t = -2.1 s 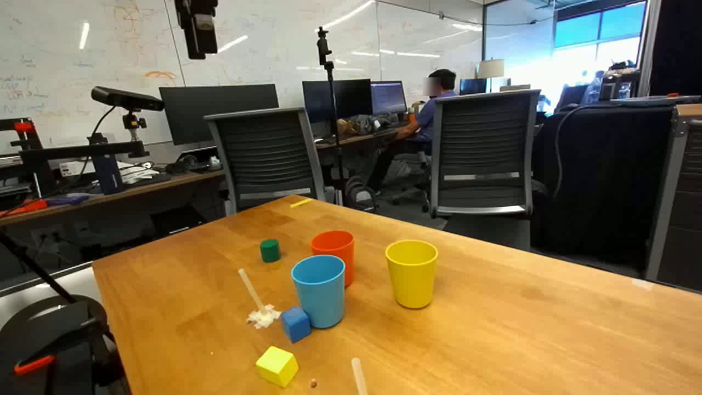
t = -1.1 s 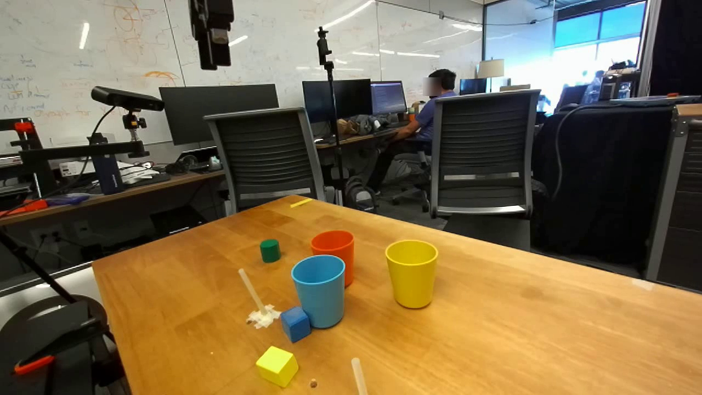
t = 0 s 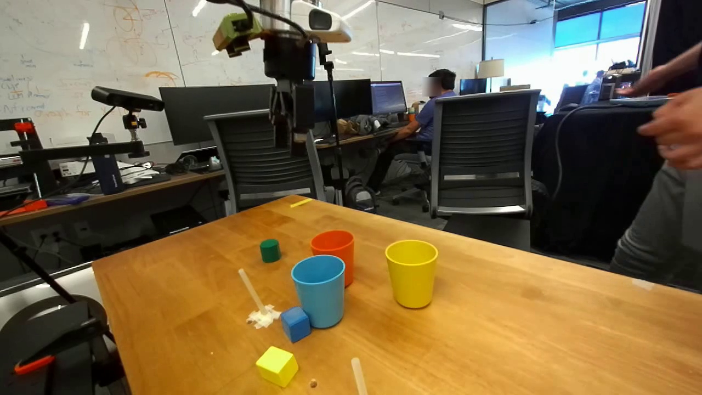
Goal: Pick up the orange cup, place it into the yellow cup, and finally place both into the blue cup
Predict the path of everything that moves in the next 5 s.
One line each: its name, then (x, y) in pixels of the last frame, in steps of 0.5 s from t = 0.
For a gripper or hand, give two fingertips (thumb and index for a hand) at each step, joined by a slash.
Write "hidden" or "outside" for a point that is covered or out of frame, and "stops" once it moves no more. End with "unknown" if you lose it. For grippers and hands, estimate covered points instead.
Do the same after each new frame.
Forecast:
orange cup: (333, 259) (333, 259) (333, 259) (333, 259) (334, 259) (337, 256) (342, 249) (364, 219) (387, 189) (405, 170) (406, 196)
black puffer jacket: hidden hidden hidden (544, 56) (610, 100) (647, 139) (629, 121) (641, 127) (652, 133) (661, 137) (656, 137)
hand on the left: (630, 92)/(616, 92) outside outside outside (487, 103)/(476, 94) (526, 96)/(514, 87) (566, 85)/(561, 80) (551, 114)/(554, 119) (536, 143)/(547, 158) (524, 167)/(540, 190) (522, 176)/(533, 195)
hand on the right: (655, 113)/(638, 132) (616, 76)/(602, 90) (576, 38)/(567, 49) (540, 3)/(533, 11) outside outside outside outside outside outside outside
gripper: (298, 157)/(282, 149) (318, 185)/(304, 171) (328, 212)/(316, 196) (336, 233)/(326, 216) (338, 244)/(329, 230) (333, 244)/(330, 239) (334, 238)/(334, 237) (342, 217)/(341, 216) (378, 151)/(377, 151) (405, 156)/(405, 155) (409, 190)/(409, 189)

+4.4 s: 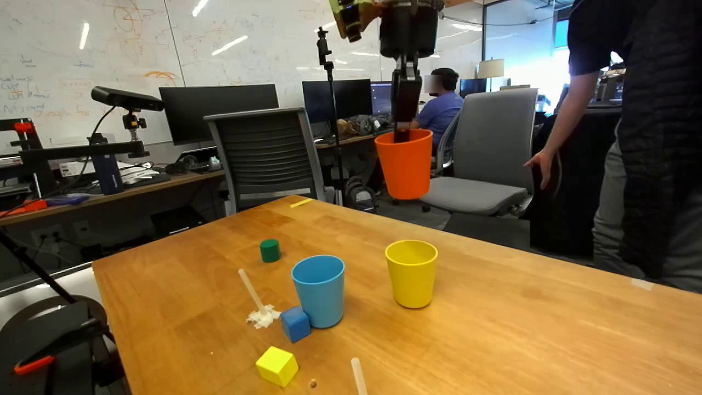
orange cup: (405, 165) (406, 191) (408, 218) (409, 235) (410, 246) (411, 257) stops
gray office chair: (486, 162) (485, 163) (484, 163) (496, 164) (515, 164) (535, 164) (546, 165) (563, 168) (567, 170) stops
black puffer jacket: (661, 137) (657, 137) (653, 137) (653, 138) (656, 140) (658, 142) (652, 147) (654, 148) (660, 156) (655, 170) (652, 180)
hand on the left: (524, 166)/(542, 189) (522, 174)/(534, 194) (520, 182)/(526, 200) (515, 183)/(518, 198) (509, 179)/(509, 191) (502, 175)/(500, 184) (486, 177)/(491, 187) (499, 181)/(511, 194) (500, 185)/(516, 197) (493, 192)/(489, 201) (501, 201)/(494, 208)
hand on the right: outside outside (616, 32)/(602, 47) (620, 34)/(606, 50) (627, 38)/(612, 56) (633, 43)/(619, 61) (626, 69)/(615, 88) (651, 76)/(640, 92) outside outside (643, 134)/(636, 143)
gripper: (402, 149)/(402, 149) (409, 184)/(409, 183) (406, 208)/(406, 207) (405, 213)/(405, 212) (408, 210)/(406, 207) (413, 206)/(408, 196) (412, 175)/(404, 166) (410, 175)/(402, 166) (409, 201)/(401, 190) (414, 220)/(406, 205) (406, 247)/(399, 229)

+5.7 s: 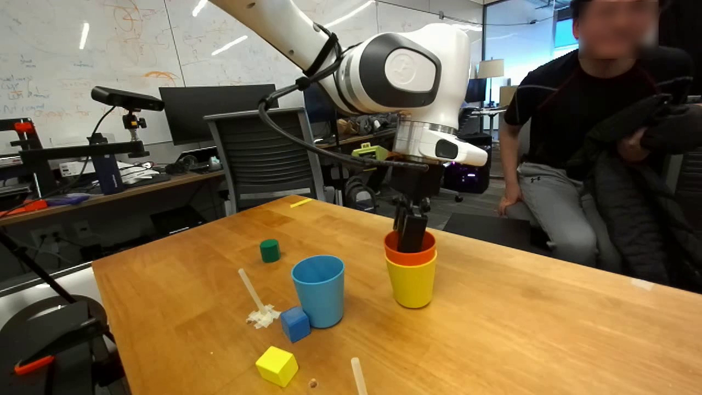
orange cup: (410, 262) (404, 266) (400, 261) (393, 204) (349, 155) (313, 182) (313, 220) (319, 237) (321, 249) (322, 256) (323, 261)
yellow cup: (411, 273) (403, 279) (400, 274) (393, 216) (349, 168) (313, 196) (315, 233) (320, 251) (321, 262) (322, 269) (323, 274)
black puffer jacket: (647, 187) (641, 174) (625, 140) (575, 132) (587, 143) (590, 157) stops
hand on the left: (507, 208)/(499, 216) (551, 165)/(553, 178) (588, 140)/(596, 147) (546, 133)/(549, 151) (691, 89)/(692, 98) (700, 115)/(701, 124) (700, 118)/(701, 126) stops
hand on the right: (634, 134)/(621, 146) (623, 99)/(608, 113) (588, 79)/(579, 94) (585, 140)/(576, 152) (578, 155)/(562, 169) (551, 175)/(537, 189) stops
gripper: (401, 276)/(397, 261) (399, 270)/(398, 268) (396, 264)/(396, 262) (390, 207)/(389, 206) (347, 161)/(346, 160) (310, 188)/(310, 187) (312, 225)/(311, 224) (318, 240)/(318, 238) (318, 251)/(317, 249) (319, 257)/(319, 255) (321, 259)/(320, 257)

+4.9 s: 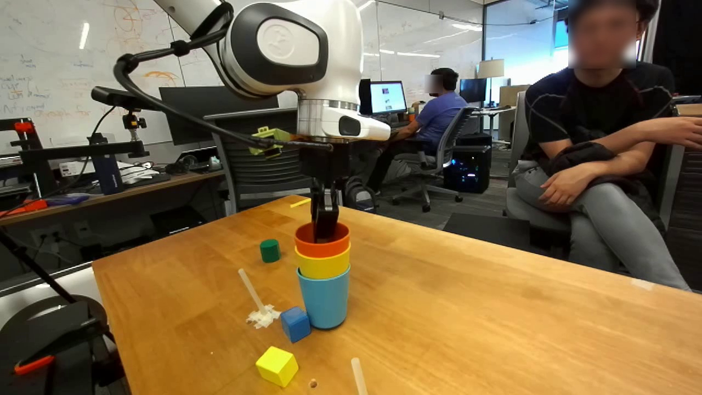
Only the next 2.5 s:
hand on the left: (699, 121)/(701, 129) (699, 121)/(701, 129) (699, 120)/(701, 129) (675, 110)/(679, 118) (648, 98)/(653, 105) (634, 92)/(639, 99)
gripper: (321, 259)/(320, 257) (321, 265)/(318, 254) (320, 262)/(314, 241) (317, 222)/(307, 206) (285, 178)/(268, 169) (269, 160)/(248, 154)

